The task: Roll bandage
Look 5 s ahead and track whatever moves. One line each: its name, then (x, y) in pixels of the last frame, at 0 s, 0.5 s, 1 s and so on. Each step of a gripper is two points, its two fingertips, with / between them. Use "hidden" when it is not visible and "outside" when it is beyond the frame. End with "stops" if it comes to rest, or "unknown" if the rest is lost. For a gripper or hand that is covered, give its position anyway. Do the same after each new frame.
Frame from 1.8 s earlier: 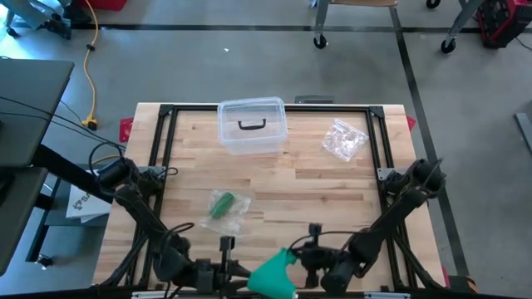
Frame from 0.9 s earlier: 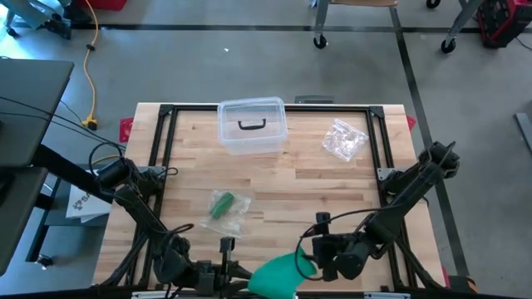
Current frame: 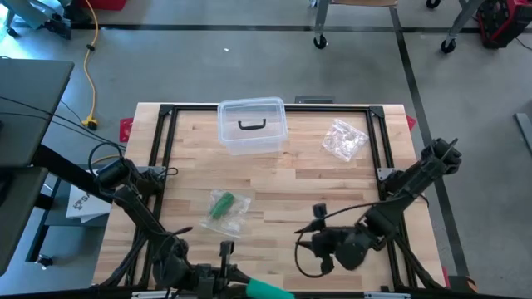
green bandage roll: (270, 293) (290, 278) (305, 253) (306, 224) (303, 223) (304, 226) (306, 240) (309, 255) (295, 280) (292, 287) (288, 288)
robot's left gripper: (260, 287)/(259, 288) (274, 267)/(274, 268) (301, 251)/(301, 251) (300, 209)/(301, 210) (296, 211)/(297, 212) (296, 211)/(296, 212) (294, 214)/(294, 215) (291, 250)/(291, 251) outside (278, 278)/(278, 279) (279, 297)/(279, 297)
robot's right gripper: (296, 243)/(295, 234) (326, 276)/(325, 273) (346, 290)/(345, 287) (318, 270)/(317, 264) (308, 251)/(307, 241) (304, 238)/(304, 233) (316, 276)/(316, 276) (323, 238)/(323, 238) (299, 241)/(299, 241) (289, 289)/(289, 289) (291, 273)/(289, 261)

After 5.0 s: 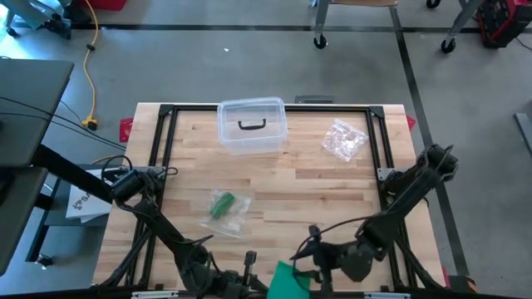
green bandage roll: (288, 288) (288, 295) (298, 259) (301, 253) (303, 248) (304, 248) (299, 246) (297, 257) (295, 272) (292, 275) (292, 281)
robot's left gripper: (279, 297)/(279, 297) (279, 291)/(279, 292) (287, 259)/(287, 260) (291, 250)/(291, 251) (293, 247)/(293, 248) (293, 248)/(294, 249) (289, 246)/(289, 247) (280, 234)/(281, 234) (282, 276)/(282, 276) (277, 262)/(277, 262) (279, 281)/(279, 281)
robot's right gripper: (291, 273)/(289, 261) (321, 271)/(316, 253) (319, 289)/(318, 280) (306, 258)/(304, 262) (300, 248)/(297, 254) (297, 243)/(293, 248) (293, 243)/(293, 243) (296, 282)/(296, 282) (284, 256)/(284, 256) outside (286, 272)/(286, 272)

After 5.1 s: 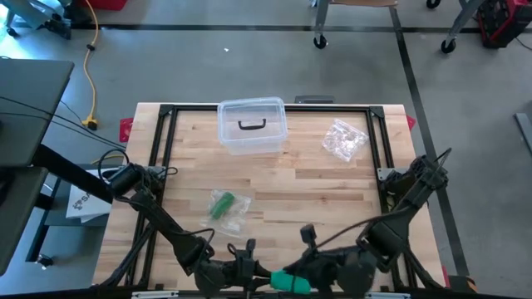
green bandage roll: (292, 282) (290, 272) (281, 287) (273, 297) (274, 295) (278, 289) (278, 272) (283, 263) (283, 257) (287, 258) (288, 259)
robot's left gripper: (279, 281)/(279, 281) (277, 266)/(277, 267) (268, 297)/outside outside outside (265, 287)/(265, 288) (264, 272)/(264, 273) (269, 260)/(269, 261) (269, 250)/(269, 251) (274, 257)/(274, 257) (277, 258)/(277, 258)
robot's right gripper: (284, 269)/(284, 269) (286, 283)/(286, 283) (278, 259)/(278, 259) (275, 291)/(275, 291) outside/(278, 297) (290, 264)/(288, 250) (307, 278)/(307, 270) (290, 274)/(288, 280) (288, 271)/(285, 278) (289, 272)/(286, 278) (283, 266)/(281, 268)

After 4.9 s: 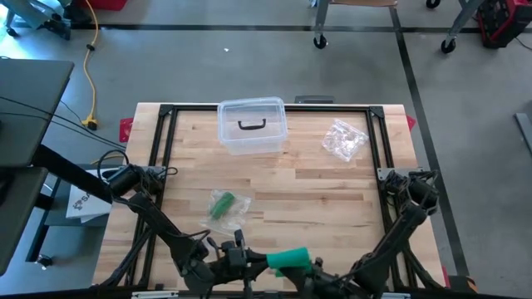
green bandage roll: (288, 259) (288, 258) (289, 273) (284, 281) (279, 289) (272, 293) (268, 294) (269, 292) (271, 273) (274, 262) (276, 267)
robot's left gripper: (277, 259)/(277, 259) (276, 246)/(276, 247) (280, 275)/(280, 276) (270, 294)/(270, 294) outside outside outside (258, 290)/(258, 291) (262, 280)/(262, 280) (262, 261)/(263, 262) (265, 266)/(265, 267)
robot's right gripper: (283, 263)/(280, 268) (285, 276)/(285, 276) (277, 257)/(277, 257) (275, 263)/(275, 263) (271, 268)/(269, 260) (276, 274)/(271, 259) (297, 281)/(290, 267) (305, 294)/(301, 290) (297, 279)/(294, 285) (293, 282)/(290, 289) (283, 265)/(280, 268)

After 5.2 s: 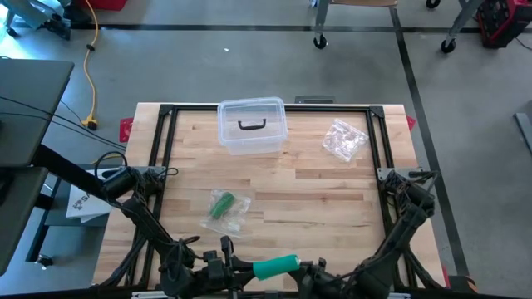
green bandage roll: (276, 267) (276, 260) (274, 258) (273, 256) (271, 254) (268, 255) (277, 278) (277, 275) (276, 285) (276, 289) (279, 289)
robot's left gripper: (265, 266)/(265, 267) (264, 258)/(264, 259) (264, 258)/(264, 258) (264, 259)/(264, 259) (264, 260)/(264, 261) (258, 253)/(258, 253) (267, 270)/(267, 270) (266, 273)/(266, 273) (265, 291)/(265, 292) (265, 283)/(265, 284) (268, 282)/(268, 283)
robot's right gripper: (282, 263)/(281, 263) (283, 274)/(283, 274) (282, 266)/(280, 262) (274, 249)/(272, 244) (270, 241)/(270, 241) (278, 270)/(278, 270) (284, 287)/(284, 287) (283, 268)/(283, 268) (284, 258)/(284, 258) (290, 289)/(290, 289) (317, 291)/(313, 286)

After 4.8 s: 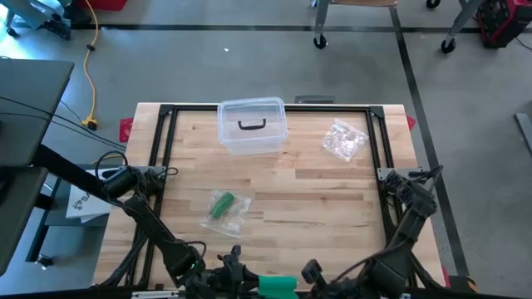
green bandage roll: (278, 287) (282, 291) (288, 281) (286, 275) (283, 280) (282, 284) (284, 281) (285, 279) (284, 283) (283, 289) (278, 291)
robot's left gripper: (267, 282)/(267, 282) (271, 285)/(271, 286) (277, 273)/(277, 273) (276, 272)/(276, 273) (273, 283)/(273, 284) (273, 280)/(273, 281) (275, 277)/(275, 277) (274, 278)/(275, 278) (273, 291)/(273, 291) stops
robot's right gripper: outside (299, 281)/(298, 279) (279, 288)/(279, 288) (278, 264)/(278, 264) (273, 267)/(273, 267) (282, 273)/(282, 273) outside/(277, 284) (277, 280)/(277, 278) (280, 259)/(280, 259) (280, 271)/(280, 268) (286, 261)/(284, 244)

